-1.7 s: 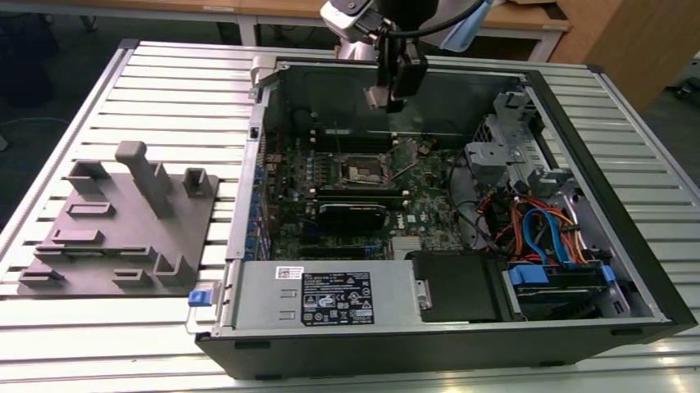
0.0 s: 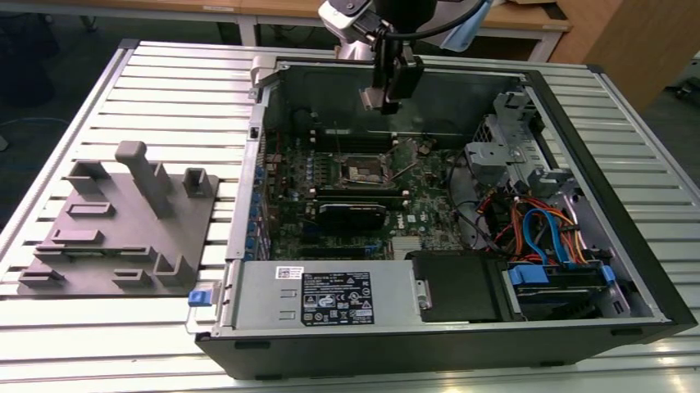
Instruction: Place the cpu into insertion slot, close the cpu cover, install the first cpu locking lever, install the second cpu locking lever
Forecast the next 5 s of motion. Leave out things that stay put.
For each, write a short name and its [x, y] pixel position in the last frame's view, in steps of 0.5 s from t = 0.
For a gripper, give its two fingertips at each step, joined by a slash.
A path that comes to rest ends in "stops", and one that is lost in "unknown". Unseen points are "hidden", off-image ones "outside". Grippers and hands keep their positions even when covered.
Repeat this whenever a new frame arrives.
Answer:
silver CPU chip: [376, 98] [376, 98] [374, 103] [373, 107] [372, 110] stops
gripper: [385, 121]/[377, 100] [384, 122]/[377, 100] [382, 126]/[375, 104] [380, 131]/[374, 110] [379, 133]/[375, 112] stops

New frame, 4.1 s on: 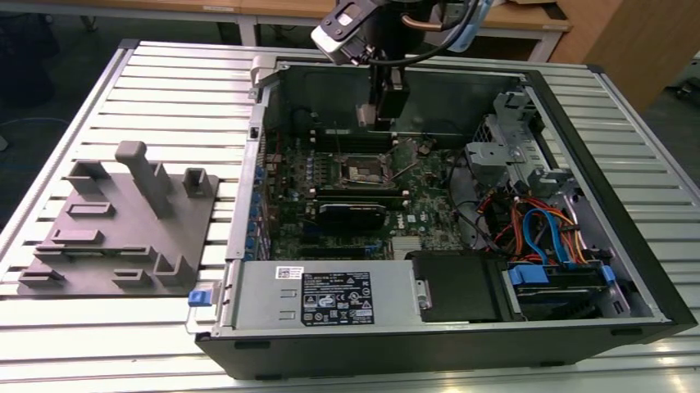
gripper: [378, 137]/[374, 116] [378, 138]/[374, 117] [378, 138]/[374, 117] [378, 138]/[374, 117] [378, 138]/[374, 117] [378, 138]/[374, 117] [378, 138]/[374, 117] [377, 140]/[374, 119] [376, 145]/[373, 124] [375, 149]/[372, 128] [375, 151]/[372, 130]

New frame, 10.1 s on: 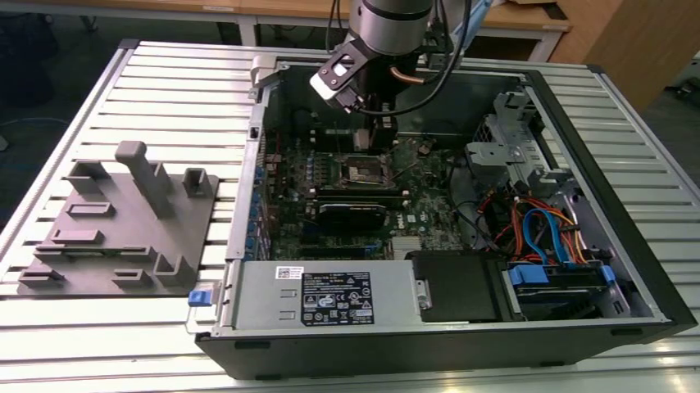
silver CPU chip: [368, 140] [368, 140] [367, 141] [366, 145] [365, 148] [365, 152] [365, 152] [365, 152] [365, 154] [365, 156] [363, 159]
gripper: [372, 160]/[369, 139] [372, 160]/[369, 139] [372, 162]/[369, 141] [371, 166]/[368, 145] [370, 171]/[368, 150] [370, 172]/[368, 151] [370, 172]/[368, 151] [370, 172]/[368, 151] [370, 174]/[369, 154] [369, 178]/[368, 157] [370, 181]/[368, 160]

